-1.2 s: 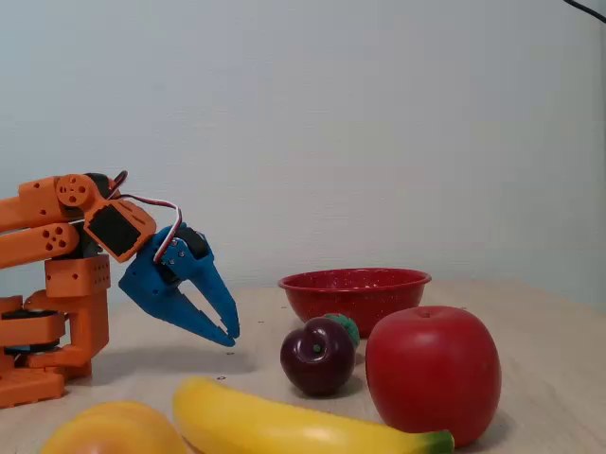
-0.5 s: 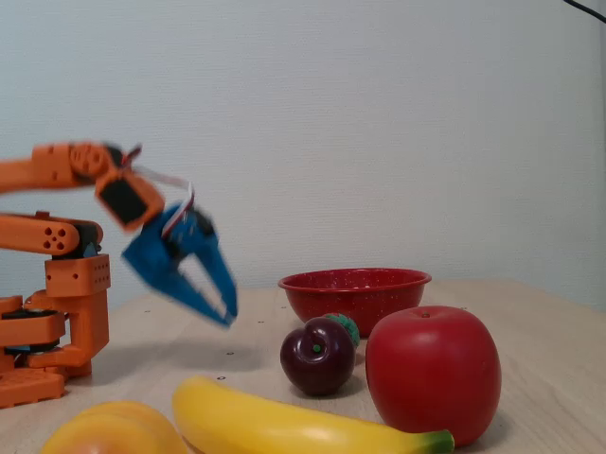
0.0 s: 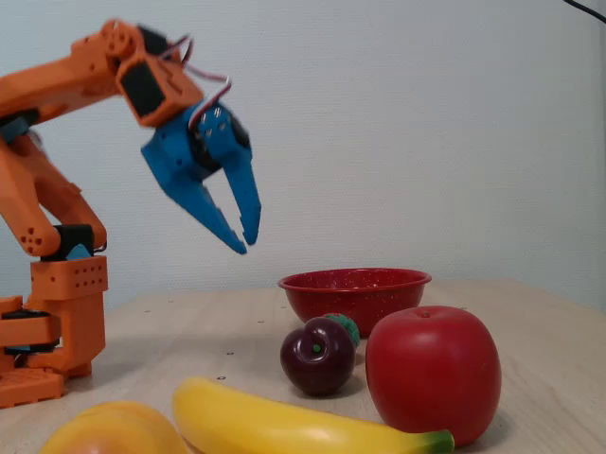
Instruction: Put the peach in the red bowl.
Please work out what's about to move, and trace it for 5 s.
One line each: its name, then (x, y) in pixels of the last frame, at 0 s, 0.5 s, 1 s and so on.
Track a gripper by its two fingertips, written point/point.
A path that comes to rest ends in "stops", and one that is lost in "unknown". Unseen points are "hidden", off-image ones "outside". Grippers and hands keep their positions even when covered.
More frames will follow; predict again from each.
yellow-orange peach: (116, 448) (116, 448) (116, 448) (116, 448) (121, 448) (131, 448) (133, 449) (133, 450) (133, 450) (135, 450) (131, 444)
blue gripper: (244, 253)/(252, 244) (137, 298)/(205, 286) (59, 363)/(200, 331) (33, 434)/(237, 386) (27, 452)/(243, 434) (25, 452)/(249, 450) (24, 452)/(249, 451) (24, 452)/(243, 451) (24, 452)/(234, 452) (25, 452)/(229, 452) (26, 452)/(223, 450)

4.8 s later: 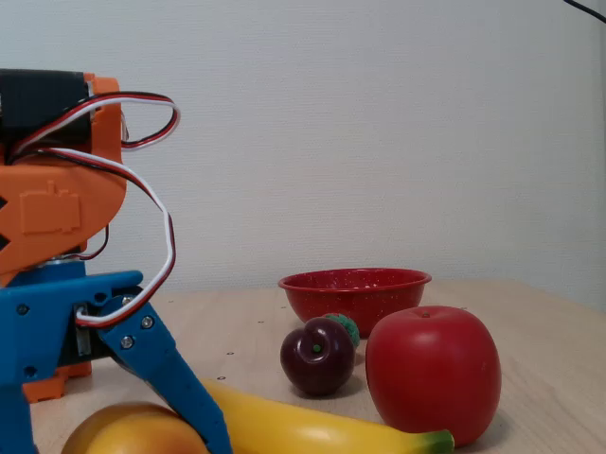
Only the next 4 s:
yellow-orange peach: (135, 450) (125, 435) (370, 108) (347, 131) (343, 188) (338, 245) (333, 292) (329, 295) (327, 296)
blue gripper: (26, 452)/(228, 452) (25, 452)/(216, 444) (341, 150)/(427, 97) (333, 163)/(379, 116) (327, 183)/(372, 144) (321, 203)/(365, 171) (305, 223)/(343, 199) (250, 241)/(261, 229) (246, 312)/(250, 302)

